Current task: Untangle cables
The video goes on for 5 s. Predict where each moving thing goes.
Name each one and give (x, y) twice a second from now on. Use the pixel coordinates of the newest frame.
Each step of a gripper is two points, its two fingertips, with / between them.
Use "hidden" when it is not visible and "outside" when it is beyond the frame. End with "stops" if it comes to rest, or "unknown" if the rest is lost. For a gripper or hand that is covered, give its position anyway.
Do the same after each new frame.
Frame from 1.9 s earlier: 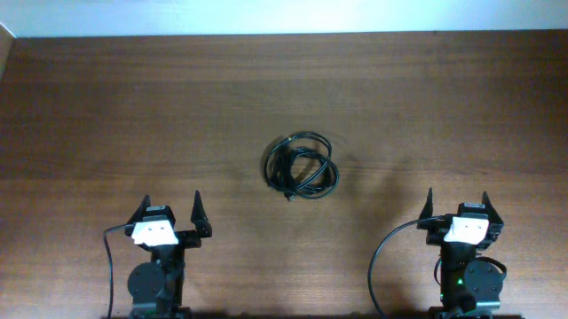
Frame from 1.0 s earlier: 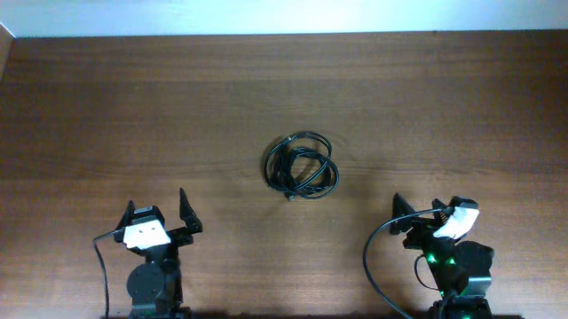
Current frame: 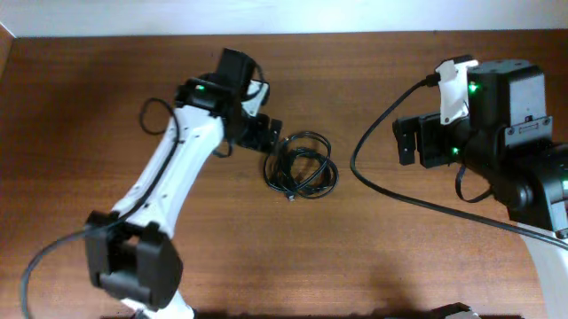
black cable 1: (302, 167) (302, 167) (296, 174) (296, 174) (296, 174) (294, 174) (294, 174) (273, 158) (253, 144) (237, 140) (226, 143)
black cable 2: (300, 168) (300, 168) (293, 175) (293, 175) (293, 175) (291, 175) (290, 175) (270, 155) (249, 136) (234, 132) (221, 133)
black cable 3: (301, 164) (301, 164) (294, 171) (294, 171) (294, 171) (292, 171) (291, 171) (271, 153) (251, 137) (236, 133) (223, 134)
robot's left gripper: (233, 132)/(274, 141) (240, 159)/(277, 169) (249, 166)/(287, 175) (238, 160)/(276, 170) (235, 163)/(273, 168) (234, 161)/(273, 167) (227, 166)/(266, 171) (259, 174)/(259, 174) (222, 58)/(222, 58) (170, 46)/(170, 46) (174, 51)/(174, 51)
robot's right gripper: (395, 127)/(452, 113) (401, 132)/(459, 119) (402, 134)/(459, 120) (394, 135)/(448, 121) (394, 136)/(448, 121) (394, 136)/(448, 121) (394, 137)/(448, 122) (394, 137)/(448, 122) (320, 147)/(361, 126) (258, 98)/(302, 97) (270, 143)/(273, 122)

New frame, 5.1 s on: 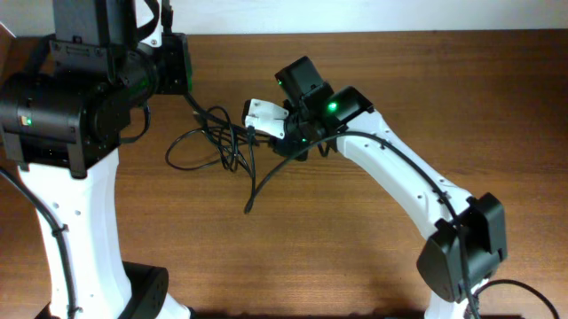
black cable 1: (224, 144) (362, 94) (428, 124) (412, 128) (397, 133) (382, 137) (382, 137) (380, 128) (412, 112) (287, 127) (357, 128)
black cable 2: (218, 133) (293, 94) (195, 129) (216, 141) (237, 152) (257, 164) (259, 163) (257, 155) (250, 129) (198, 139) (262, 147)
black cable 3: (220, 135) (297, 96) (209, 130) (229, 136) (250, 141) (271, 146) (271, 144) (266, 133) (218, 97) (148, 121) (263, 147)
robot's left gripper: (174, 51)/(174, 51) (148, 55)/(149, 54) outside outside (171, 65)/(224, 59) (293, 105)/(302, 139) (304, 89)/(310, 125) (304, 99)/(304, 99) (76, 41)/(76, 41) (72, 45)/(72, 45) (291, 84)/(291, 84)
robot's right gripper: (270, 142)/(271, 135) (465, 46)/(465, 46) outside outside (440, 76)/(440, 76) (437, 88)/(437, 88) (436, 87)/(437, 87) (436, 90)/(436, 90) outside (342, 131)/(342, 131) (440, 70)/(440, 70)

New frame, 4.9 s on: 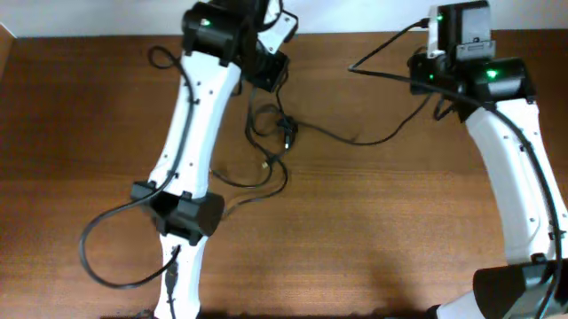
black cable 1: (357, 128) (359, 128) (362, 131) (362, 129) (362, 129) (363, 124) (363, 119) (382, 120) (415, 120) (421, 115) (419, 115)
black cable 2: (261, 146) (266, 152) (253, 164) (253, 155) (252, 155) (256, 155) (261, 155) (275, 155) (318, 152) (321, 164) (320, 164)
black cable 3: (263, 146) (264, 149) (248, 164) (248, 152) (247, 151) (255, 151) (264, 152) (282, 151) (321, 149) (330, 159) (330, 159)
robot's left gripper: (270, 72)/(270, 72) (198, 25)/(251, 41) (139, 43)/(194, 47) (151, 43)/(205, 48) (160, 43)/(214, 49) (123, 42)/(179, 45) (124, 43)/(181, 45) (178, 44)/(231, 52) (343, 90)/(351, 130) (346, 87)/(351, 126) (363, 103)/(367, 134)
robot's right gripper: (424, 67)/(425, 67) (394, 78)/(441, 71) (279, 161)/(301, 132) (289, 133)/(306, 112) (284, 133)/(302, 116) (290, 124)/(292, 123) (292, 130)/(292, 130) (410, 51)/(410, 50) (424, 66)/(424, 66) (439, 74)/(439, 74) (438, 78)/(438, 78)

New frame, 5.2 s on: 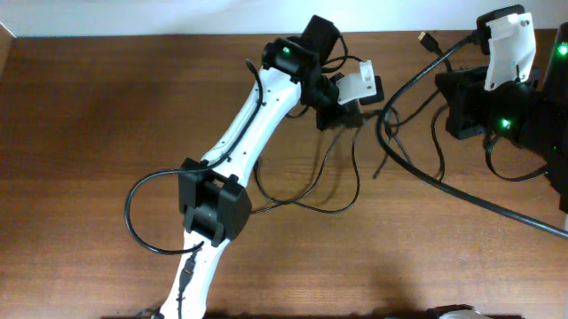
black cable 1: (419, 115) (413, 71) (497, 173) (481, 133) (457, 136) (442, 137) (443, 136) (444, 135) (475, 131) (537, 108) (540, 106)
black cable 2: (319, 164) (227, 131) (173, 151) (183, 151) (190, 152) (195, 153) (202, 154) (209, 155) stops
black cable 3: (330, 159) (226, 60) (177, 82) (197, 87) (205, 88) (210, 89) (216, 91) (222, 92) (222, 92) (226, 96) (225, 91)
robot's left gripper: (362, 120)/(362, 121) (180, 53)/(180, 53) (92, 65)/(92, 65) (138, 59)/(138, 59) (155, 60)/(155, 60) (169, 63)/(169, 63) (173, 66)/(173, 66) (176, 69)/(176, 69) (176, 70)/(176, 70) (184, 73)/(184, 73) (184, 74)/(184, 74)
robot's right gripper: (438, 78)/(438, 77) outside outside (503, 90)/(503, 90) (468, 107)/(509, 107) (445, 116)/(483, 138) (405, 131)/(434, 156) (408, 142)/(428, 168) (450, 142)/(450, 143) (531, 118)/(531, 118) (467, 60)/(508, 69)

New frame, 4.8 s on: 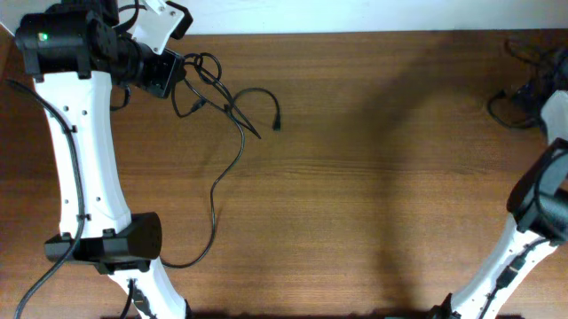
black cable 2: (213, 158) (204, 151) (206, 133) (209, 137) (345, 130) (390, 143) (437, 64) (426, 78) (431, 84) stops
black cable 3: (226, 96) (222, 84) (226, 55) (238, 53) (176, 55) (146, 73) (146, 80) (146, 81) (231, 78) (316, 126) (353, 152)
robot's left gripper: (184, 74)/(184, 74) (175, 53)/(175, 53) (182, 25)/(182, 25) (199, 27)/(199, 27) (111, 20)/(111, 20) (61, 28)/(61, 28) (80, 39)/(80, 39) (82, 42)/(82, 42) (231, 40)/(231, 40) (394, 138)/(396, 142) (331, 34)/(374, 72)
robot's right gripper: (527, 100)/(556, 125) (288, 129)/(319, 104) (241, 192)/(264, 156) (221, 121)/(264, 110) (320, 105)/(320, 105) (464, 94)/(464, 94) (473, 23)/(473, 23) (395, 95)/(432, 98) (440, 47)/(494, 44) (479, 37)/(545, 35) (433, 52)/(490, 45)

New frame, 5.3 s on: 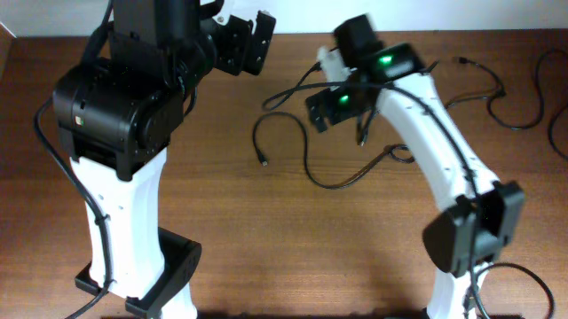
black cable 3: (342, 152) (403, 179) (464, 206) (525, 232) (526, 232) (527, 232) (528, 232) (509, 228) (497, 226) stops
robot's left gripper: outside/(265, 18) (164, 7)/(231, 27) (169, 19)/(234, 39) (174, 15)/(237, 35) (174, 15)/(237, 34) (174, 19)/(236, 39) stops
robot's right gripper: (311, 120)/(348, 102) (300, 166)/(300, 166) (414, 100)/(415, 100) outside (498, 212)/(498, 212) (541, 194)/(551, 228) (541, 156)/(566, 196) (535, 154)/(535, 154) (409, 93)/(409, 93) (387, 110)/(428, 84) (420, 115)/(480, 92)

